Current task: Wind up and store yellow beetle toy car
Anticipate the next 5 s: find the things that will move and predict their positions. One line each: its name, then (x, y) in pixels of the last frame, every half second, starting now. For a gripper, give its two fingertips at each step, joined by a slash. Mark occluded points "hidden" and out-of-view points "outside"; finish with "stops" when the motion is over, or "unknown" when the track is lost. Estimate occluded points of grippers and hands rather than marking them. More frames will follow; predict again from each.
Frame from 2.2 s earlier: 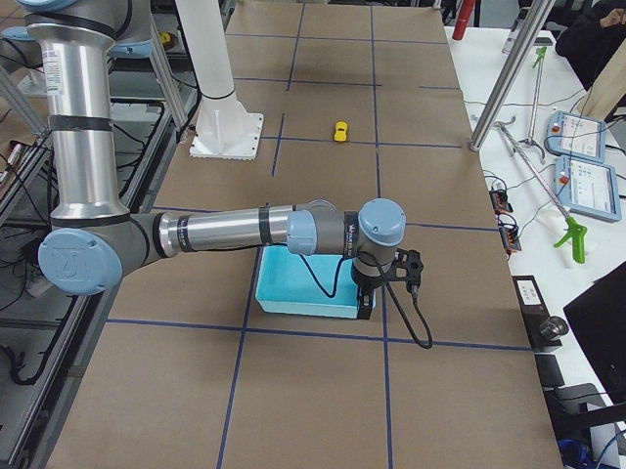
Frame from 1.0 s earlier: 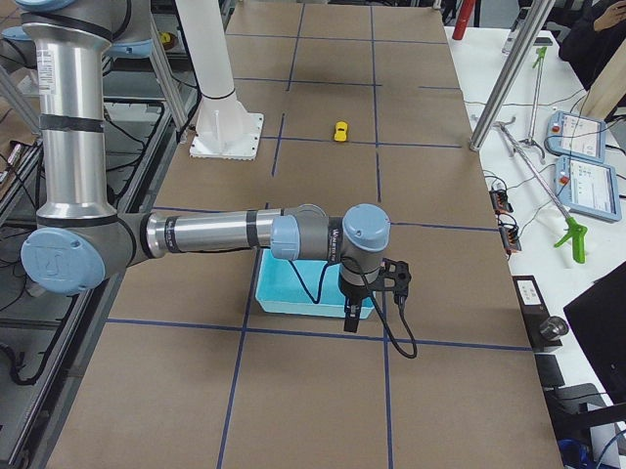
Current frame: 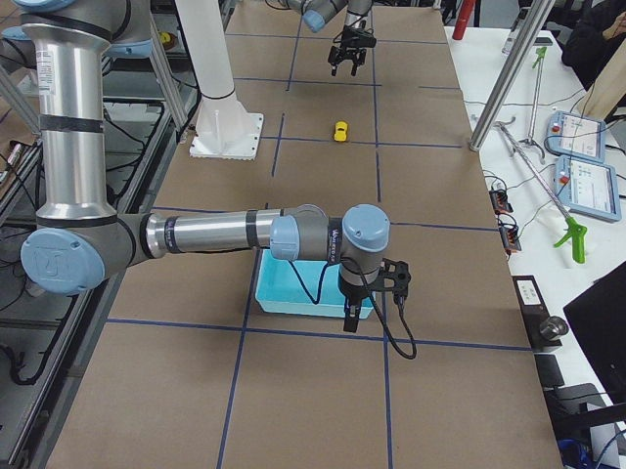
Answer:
robot's left gripper: (353, 76)/(334, 76) (345, 95)/(323, 95) (347, 111)/(325, 110) (354, 124)/(333, 124) (350, 128)/(334, 128) stops

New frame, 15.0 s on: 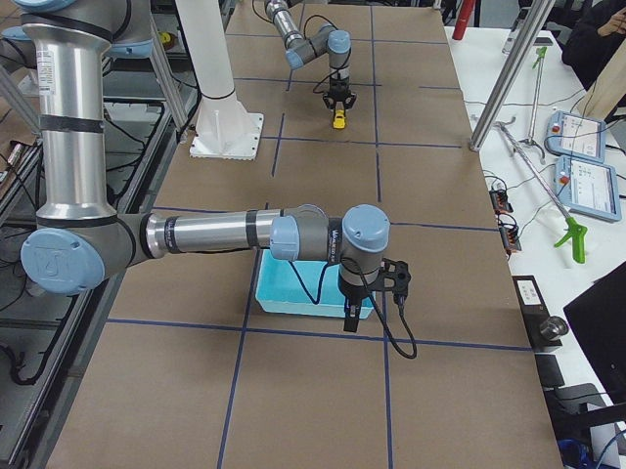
yellow beetle toy car: (338, 119) (337, 123) (336, 127) (335, 130) hidden hidden hidden (322, 228) stops
robot's left gripper: (344, 117)/(335, 117) (343, 115)/(334, 115) (342, 114)/(333, 114) (348, 111)/(328, 111) (348, 111)/(328, 110) (349, 110)/(329, 109) (369, 85)/(348, 88) (384, 54)/(365, 58) (384, 28)/(370, 33) (364, 1)/(356, 7) outside
robot's right gripper: (353, 293)/(350, 327) (353, 293)/(350, 327) (353, 293)/(350, 327) (353, 293)/(350, 327) (353, 293)/(350, 327) (358, 288)/(356, 322) (366, 256)/(371, 287) (347, 211)/(362, 235) (321, 201)/(349, 212) (317, 198)/(345, 203) (312, 210)/(339, 212)

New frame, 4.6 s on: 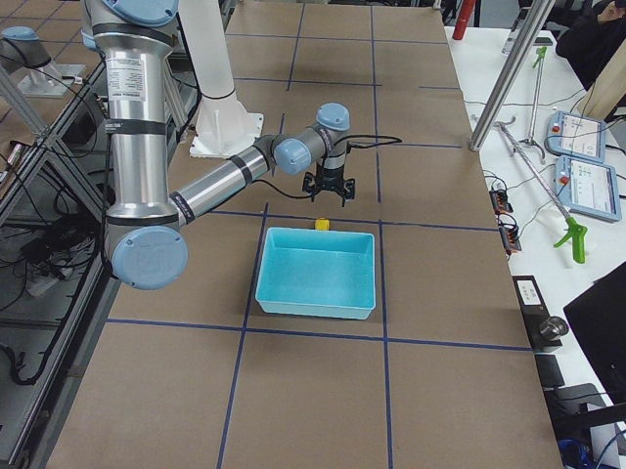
yellow beetle toy car: (322, 228) (322, 228) (322, 228) (322, 228) (322, 228) (322, 228) (320, 221) (319, 233) (317, 253) (316, 272) (317, 279)
robot's right gripper: (314, 202)/(342, 206) (312, 213)/(338, 215) (313, 221)/(339, 223) (311, 228)/(337, 229) (310, 229)/(336, 230) (311, 229)/(335, 230) (314, 226)/(327, 226) (307, 194)/(320, 195) (303, 216)/(318, 217) (308, 269)/(324, 270) (322, 288)/(336, 288)

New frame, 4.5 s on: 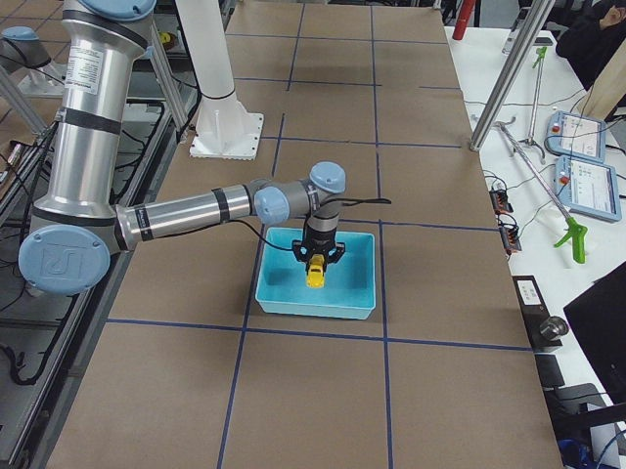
yellow beetle toy car: (316, 272) (317, 278) (318, 285) (319, 292) stops
robot's right gripper: (308, 269)/(323, 269) (322, 288)/(336, 288) (319, 290)/(334, 291) (315, 293)/(333, 294) (310, 288)/(339, 290) (309, 269)/(339, 271) (319, 259)/(349, 273) (327, 262)/(338, 292) (334, 270)/(330, 302) (334, 273)/(328, 305) (325, 289)/(319, 324)

